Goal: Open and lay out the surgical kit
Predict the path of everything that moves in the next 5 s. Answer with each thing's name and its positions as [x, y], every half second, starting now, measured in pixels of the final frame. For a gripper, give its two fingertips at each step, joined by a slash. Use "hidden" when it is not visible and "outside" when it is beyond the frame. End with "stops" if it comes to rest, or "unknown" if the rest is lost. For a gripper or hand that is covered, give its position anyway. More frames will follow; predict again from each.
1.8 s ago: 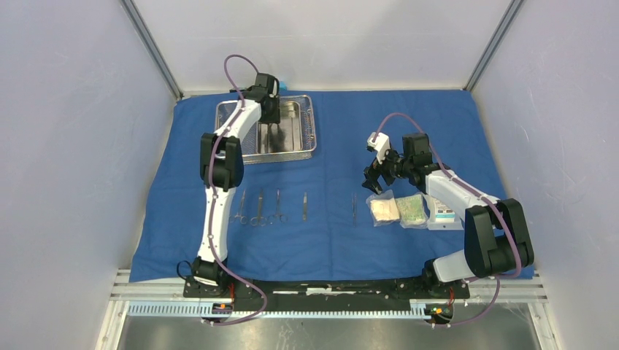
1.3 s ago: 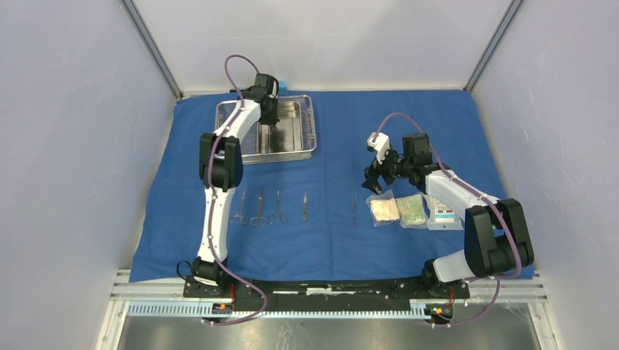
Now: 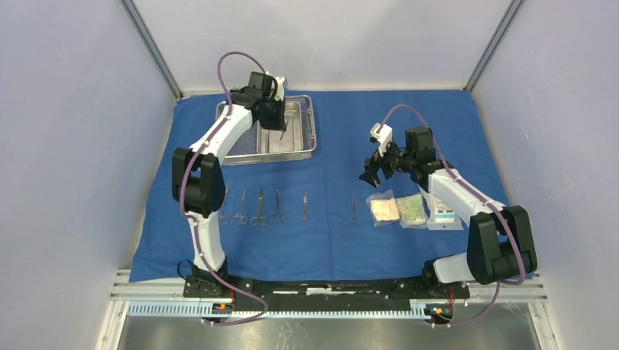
thin metal tweezers: [283, 131] [307, 168] [329, 200] [343, 206] [342, 205] [342, 207] [342, 208] [344, 212] stops
robot's left gripper: [285, 129]/[285, 129] [310, 173]/[310, 173] [328, 201]/[328, 201] [345, 206]/[345, 206] [342, 208]/[342, 208] [343, 206]/[343, 206] [343, 209]/[343, 209] [344, 213]/[345, 213] stops
robot's right gripper: [359, 176]/[372, 157] [359, 163]/[373, 142] [371, 171]/[388, 150] [385, 172]/[405, 152] [392, 171]/[413, 153] stops

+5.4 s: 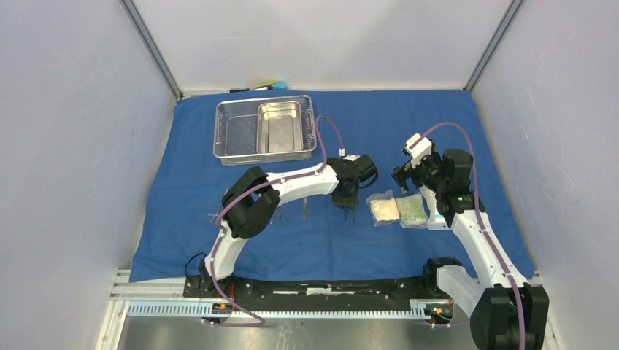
robot's left gripper: [344, 206]/[348, 207] [343, 206]/[347, 206] [341, 205]/[346, 205] [340, 205]/[344, 205] [340, 205]/[344, 205] [339, 204]/[348, 204] [328, 196]/[347, 199] [290, 198]/[304, 197] [298, 203]/[308, 202] [301, 204]/[310, 203] [303, 205]/[311, 204]

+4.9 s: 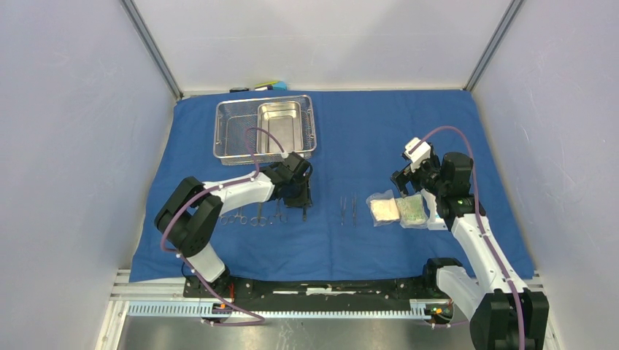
small steel tray: [280, 128] [280, 128] [280, 128] [280, 128] [280, 128] [280, 128] [280, 128] [280, 128] [278, 128] [270, 128] [264, 129]
robot's left gripper: [303, 205]/[311, 204] [305, 206]/[314, 205] [308, 208]/[316, 207] [307, 204]/[317, 203] [308, 201]/[318, 199] [310, 199]/[319, 198] [304, 192]/[318, 191] [287, 133]/[305, 134] [273, 139]/[289, 139] [259, 137]/[275, 135] [250, 137]/[264, 137]

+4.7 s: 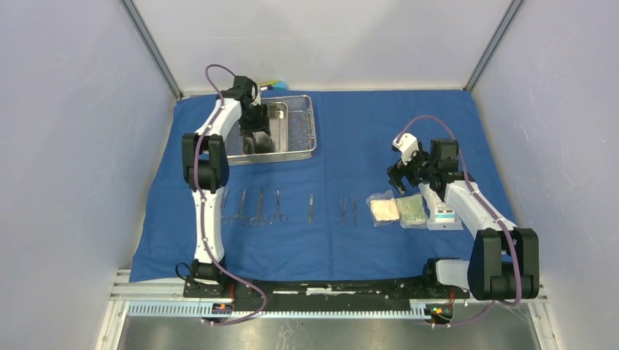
small steel tray: [265, 129] [263, 129] [261, 129] [260, 129] [258, 129] [258, 129] [257, 129] [253, 129] stops
robot's left gripper: [254, 137]/[270, 135] [248, 142]/[263, 144] [254, 136]/[267, 142] [255, 144]/[267, 152] [255, 143]/[261, 147] [257, 131]/[260, 132] [233, 119]/[245, 121] [230, 121]/[242, 123] [225, 133]/[230, 133] [229, 133]/[231, 133] [235, 132]/[235, 132]

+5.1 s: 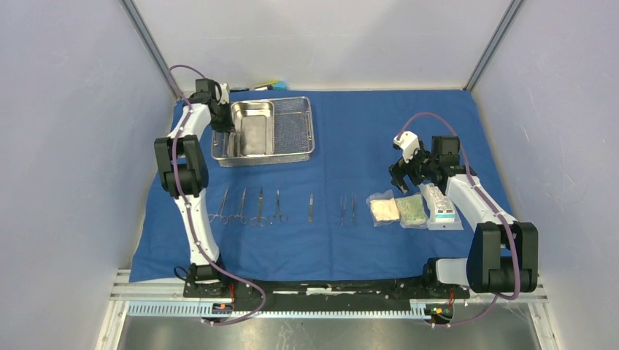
small steel tray: [251, 129] [253, 126] [251, 112] [249, 116] [246, 126] [245, 127] [245, 129] [246, 131] [248, 131] [254, 131] [254, 131]
robot's left gripper: [235, 131]/[235, 131] [236, 127]/[236, 127] [233, 109]/[233, 109] [231, 117]/[232, 117] [227, 127]/[228, 127] [225, 129]/[225, 129] [226, 130]/[227, 130] [227, 134]/[229, 134] [225, 133]/[234, 133] [234, 115]/[250, 116] [210, 111]/[236, 111]
robot's right gripper: [392, 181]/[408, 163] [392, 181]/[408, 163] [391, 181]/[408, 163] [391, 182]/[408, 164] [391, 182]/[408, 164] [391, 182]/[408, 164] [391, 182]/[408, 164] [391, 182]/[407, 164] [390, 182]/[407, 164] [390, 180]/[407, 162] [390, 167]/[409, 148]

